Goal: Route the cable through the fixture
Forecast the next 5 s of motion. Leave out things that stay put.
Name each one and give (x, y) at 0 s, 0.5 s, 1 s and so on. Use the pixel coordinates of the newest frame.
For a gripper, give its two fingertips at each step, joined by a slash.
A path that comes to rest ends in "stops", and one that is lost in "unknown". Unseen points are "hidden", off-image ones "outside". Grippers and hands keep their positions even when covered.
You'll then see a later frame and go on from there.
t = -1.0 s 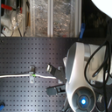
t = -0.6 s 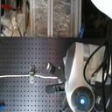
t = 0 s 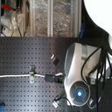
white cable with green marker: (56, 75) (56, 74) (56, 75) (56, 74) (56, 73) (56, 73) (56, 72) (56, 72) (56, 72) stops
robot's right gripper: (68, 75)/(68, 73) (65, 75)/(65, 74) (65, 77)/(66, 76) (64, 77)/(65, 76) (61, 76)/(62, 75) (59, 76)/(59, 75) (54, 76)/(55, 75) (56, 74)/(57, 73) (56, 74)/(57, 73) (56, 73)/(56, 72) (56, 73)/(56, 72)

